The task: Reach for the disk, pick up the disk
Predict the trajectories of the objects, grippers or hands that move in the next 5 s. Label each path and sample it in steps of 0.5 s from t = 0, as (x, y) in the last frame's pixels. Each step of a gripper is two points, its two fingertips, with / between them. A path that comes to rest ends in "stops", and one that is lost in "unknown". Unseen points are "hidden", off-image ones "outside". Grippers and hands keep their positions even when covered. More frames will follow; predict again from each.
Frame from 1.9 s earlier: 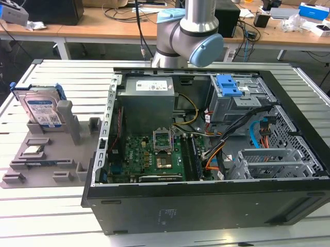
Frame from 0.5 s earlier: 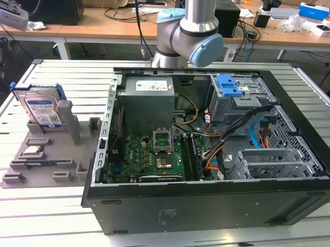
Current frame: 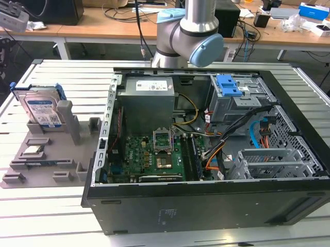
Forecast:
black two-finger gripper: (0, 91)/(7, 85) (0, 91)/(7, 85) (0, 91)/(7, 84) (0, 91)/(9, 83) (1, 92)/(11, 84) (2, 89)/(13, 80) (4, 84)/(16, 74) (8, 80)/(19, 70) (10, 79)/(21, 69) (12, 80)/(23, 70) (14, 82)/(25, 72)

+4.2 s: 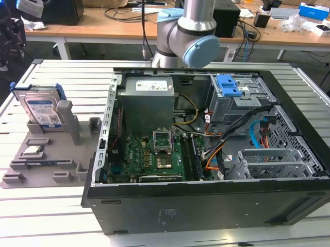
black two-finger gripper: (11, 79)/(22, 69) (13, 81)/(24, 71) (15, 82)/(26, 72) (17, 84)/(28, 74) (19, 85)/(30, 75) (21, 88)/(30, 78) (22, 91)/(31, 81) (25, 95)/(33, 85) (31, 100)/(38, 90) (31, 104)/(37, 94) (31, 106)/(37, 97)

